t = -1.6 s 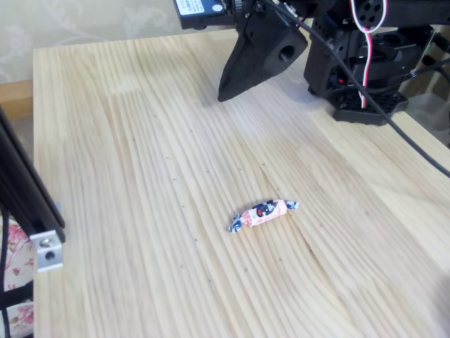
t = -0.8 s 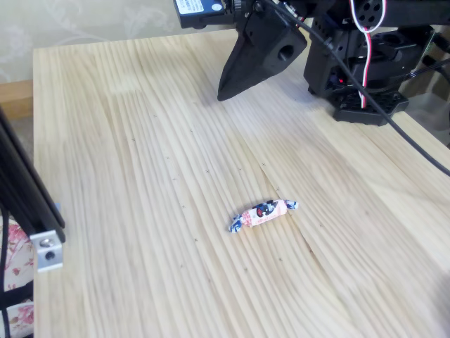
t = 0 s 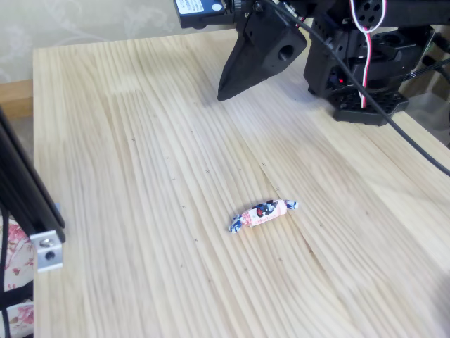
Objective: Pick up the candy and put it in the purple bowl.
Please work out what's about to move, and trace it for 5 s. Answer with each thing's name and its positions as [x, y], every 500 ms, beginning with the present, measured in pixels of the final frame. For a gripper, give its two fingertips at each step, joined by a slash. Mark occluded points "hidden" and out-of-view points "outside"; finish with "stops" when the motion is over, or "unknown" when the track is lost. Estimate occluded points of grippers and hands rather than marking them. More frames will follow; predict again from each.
black robot gripper: [219, 100]/[219, 96] [220, 100]/[220, 97] [220, 101]/[220, 97] [221, 102]/[221, 98] [221, 104]/[221, 99] [232, 93]/[232, 88] [243, 82]/[243, 78] [271, 84]/[269, 79] [290, 107]/[287, 100] [290, 157]/[285, 144] [290, 206]/[283, 189]

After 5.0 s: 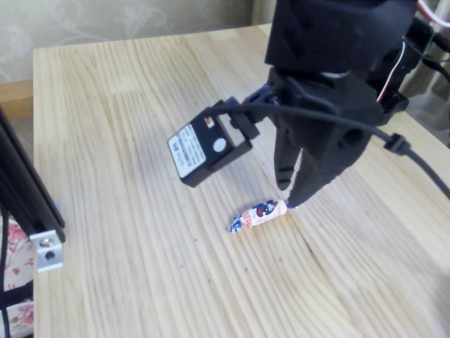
wrapped candy: [264, 213] [264, 213] [264, 213] [264, 213] [266, 211] [282, 189] [317, 135] [339, 102] hidden hidden hidden
black robot gripper: [290, 206]/[283, 189] [282, 215]/[271, 190] [273, 224]/[259, 192] [268, 227]/[255, 195] [270, 222]/[261, 200] [286, 198]/[281, 183] [326, 145]/[319, 132] [349, 113]/[342, 101] outside outside outside

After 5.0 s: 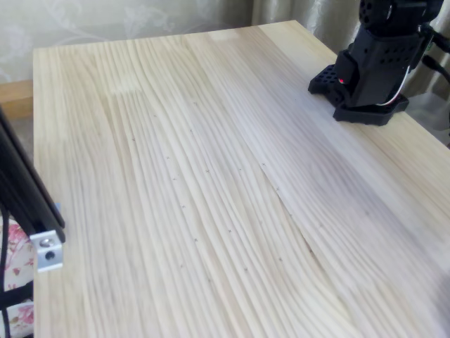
black robot gripper: outside outside outside outside outside outside [343, 194]/[338, 192] [204, 117]/[202, 112] [206, 105]/[205, 101] [217, 102]/[217, 98] [224, 105]/[224, 100]

